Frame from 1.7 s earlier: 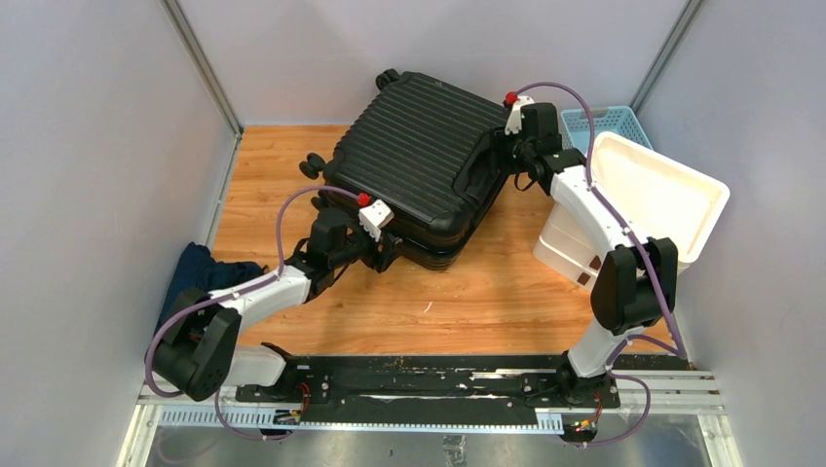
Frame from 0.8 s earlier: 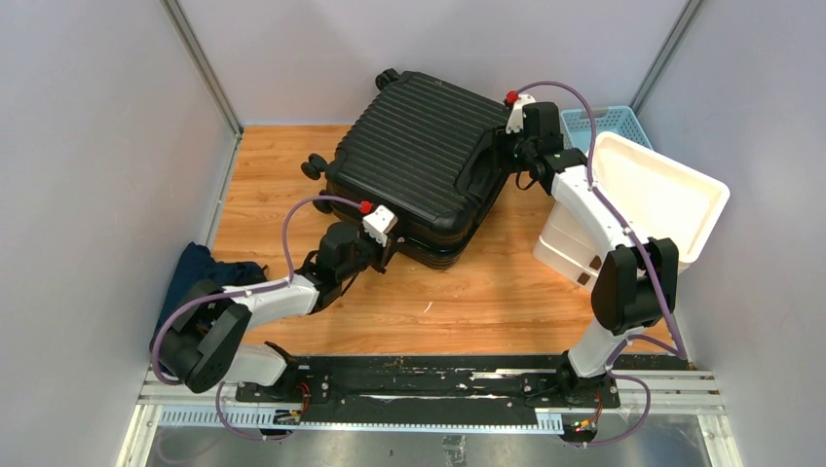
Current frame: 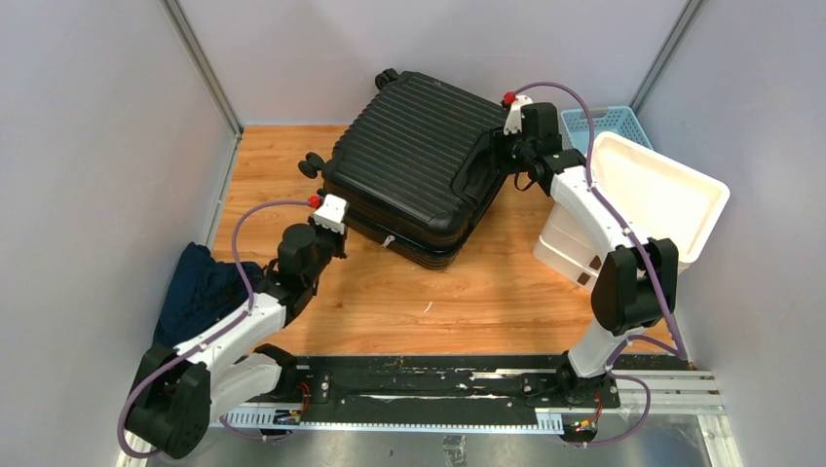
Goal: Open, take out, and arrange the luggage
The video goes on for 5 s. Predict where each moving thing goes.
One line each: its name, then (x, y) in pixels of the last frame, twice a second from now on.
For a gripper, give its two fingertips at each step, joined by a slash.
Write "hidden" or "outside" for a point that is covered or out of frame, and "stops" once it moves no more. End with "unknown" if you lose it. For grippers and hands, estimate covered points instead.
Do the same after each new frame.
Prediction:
robot's left gripper: (348, 222)/(348, 222) (342, 221)/(371, 227) (371, 227)/(389, 236) (385, 240)/(397, 248) (394, 245)/(394, 245) (384, 236)/(384, 236) (378, 240)/(378, 240) (350, 224)/(350, 224) (361, 258)/(367, 250) (375, 247)/(376, 235) (383, 234)/(382, 228)
robot's right gripper: (489, 164)/(502, 161) (488, 164)/(501, 161) (484, 168)/(496, 163) (480, 184)/(490, 177) (478, 193)/(488, 186) (479, 187)/(491, 181) (480, 172)/(495, 172) (486, 164)/(499, 164) stops

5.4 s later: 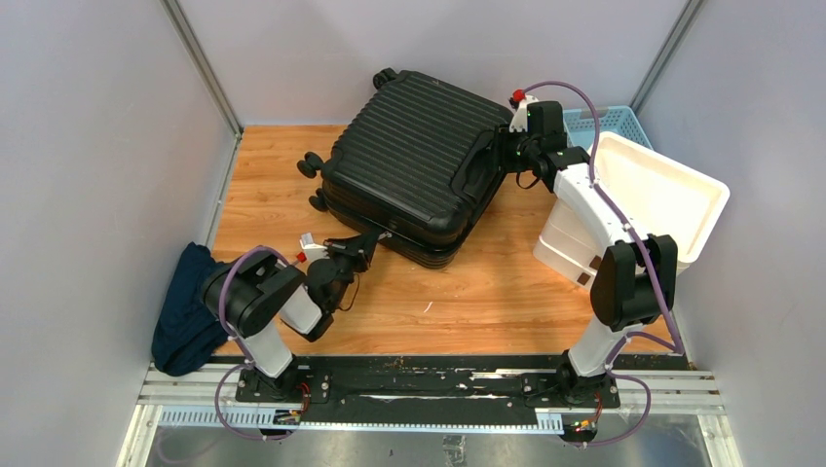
robot's left gripper: (378, 229)/(378, 229) (373, 229)/(373, 229) (344, 219)/(344, 219) (344, 220)/(353, 216) (357, 216)/(382, 228) (353, 217)/(380, 238) (374, 231)/(394, 253) (391, 232)/(417, 251) (403, 233)/(426, 244) (409, 234)/(425, 243) (419, 238)/(419, 239)
robot's right gripper: (485, 163)/(499, 162) (486, 163)/(499, 162) (486, 163)/(499, 163) (481, 175)/(498, 166) (475, 190)/(496, 173) (479, 170)/(507, 176) (497, 155)/(508, 156) stops

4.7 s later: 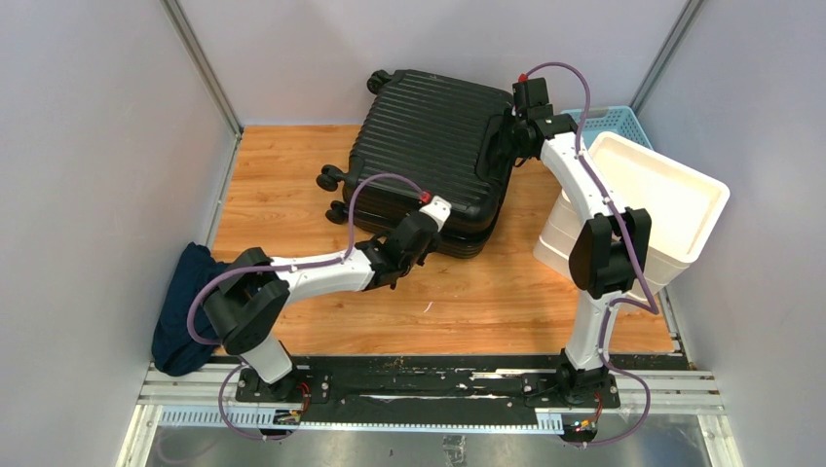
robot's left gripper: (414, 236)/(423, 241) (416, 238)/(417, 238) (406, 237)/(406, 237) (394, 239)/(394, 239) (372, 235)/(373, 235) (394, 239)/(413, 243) (403, 241)/(421, 241) (400, 241)/(418, 240) (401, 244)/(419, 244) (412, 254)/(431, 256) (427, 262)/(442, 268)

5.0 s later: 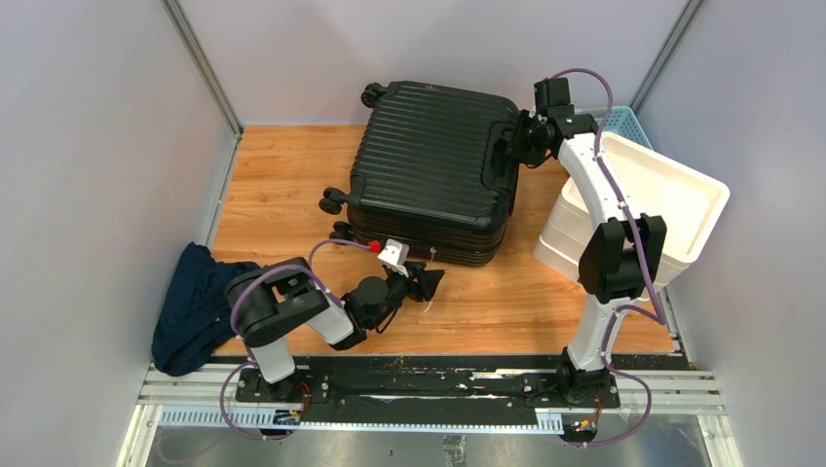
black hard-shell suitcase: (430, 173) (430, 173) (428, 173) (427, 174) (425, 174) (425, 174) (421, 168) (416, 160) (404, 159) (386, 165) (382, 166)
robot's left gripper: (427, 262)/(444, 269) (437, 249)/(438, 250) (421, 248)/(421, 248) (371, 239)/(371, 239) (336, 218)/(336, 218) (315, 217)/(332, 209) (329, 207)/(349, 212) (318, 161)/(350, 170) (346, 180)/(378, 216) (384, 238)/(410, 264) (372, 194)/(405, 214)
robot's right gripper: (502, 155)/(512, 159) (501, 156)/(511, 159) (501, 157)/(510, 161) (503, 157)/(512, 161) (499, 160)/(509, 164) (498, 158)/(508, 162) (489, 134)/(500, 138) (465, 104)/(476, 108) (445, 101)/(456, 105) (426, 99)/(426, 99) (447, 147)/(462, 144)

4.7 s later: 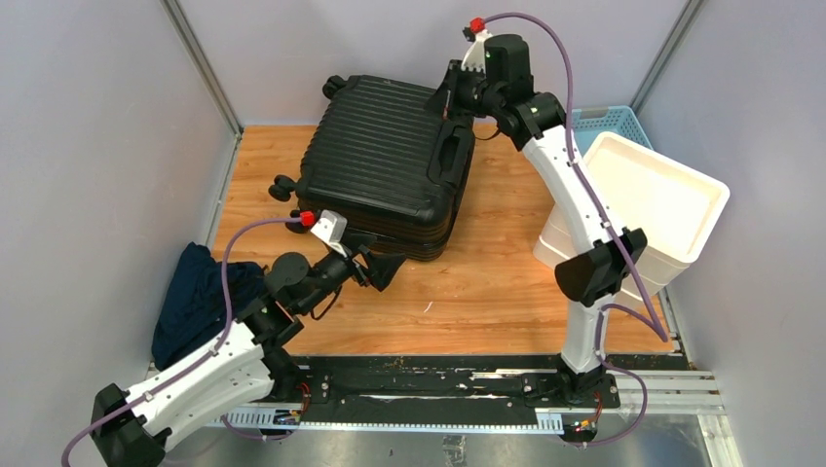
black hard-shell suitcase: (382, 166) (382, 166) (382, 166) (382, 166) (381, 163) (379, 160) (379, 158) (375, 157) (376, 154) (388, 148) (411, 143)
robot's left gripper: (377, 235)/(405, 253) (400, 147)/(431, 165) (452, 143)/(482, 154) (450, 158)/(467, 166) (455, 156)/(461, 159) (429, 113)/(437, 114) (426, 111)/(433, 111) (317, 77)/(346, 81) (256, 145)/(262, 143) (268, 160)/(274, 158) (323, 198)/(329, 197)
robot's right gripper: (425, 105)/(426, 106) (475, 165)/(492, 160) (490, 162)/(503, 158) (494, 162)/(507, 159) (484, 167)/(501, 163) (469, 180)/(482, 181) (429, 169)/(430, 171) (419, 163)/(419, 165) (415, 162)/(416, 163) (413, 145)/(414, 146) (403, 119)/(405, 119)

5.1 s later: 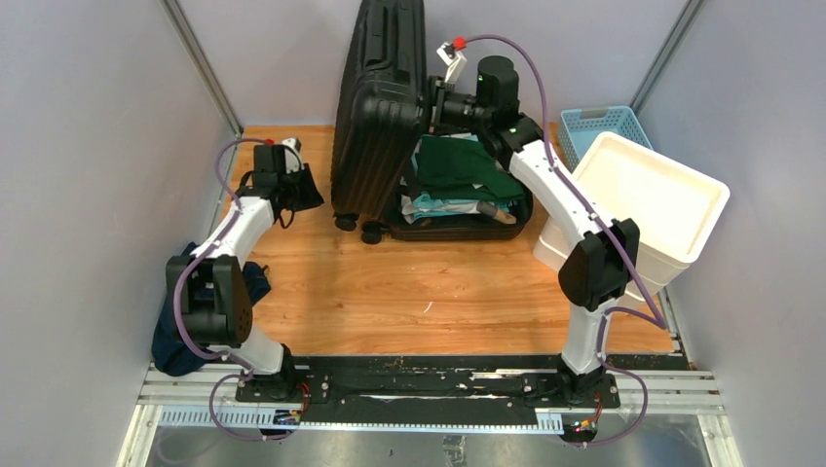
black hard-shell suitcase: (418, 142) (377, 144) (376, 147) (376, 147) (376, 148) (370, 148) (361, 148) (349, 155) stops
robot's left gripper: (315, 201)/(321, 199) (287, 155)/(294, 152) (282, 183)/(288, 178) (282, 181)/(288, 177) (243, 208)/(254, 194) (197, 231)/(209, 201) (184, 226)/(203, 198) (187, 216)/(211, 192) (192, 215)/(218, 192) (241, 189)/(270, 184) (278, 190)/(303, 196)
robot's right gripper: (390, 122)/(393, 122) (362, 145)/(366, 142) (391, 195)/(399, 174) (326, 207)/(326, 175) (323, 205)/(323, 205) (309, 206)/(309, 205) (296, 210)/(296, 209) (292, 234)/(292, 232) (297, 262)/(296, 238) (337, 244)/(332, 214) (415, 260)/(407, 231)

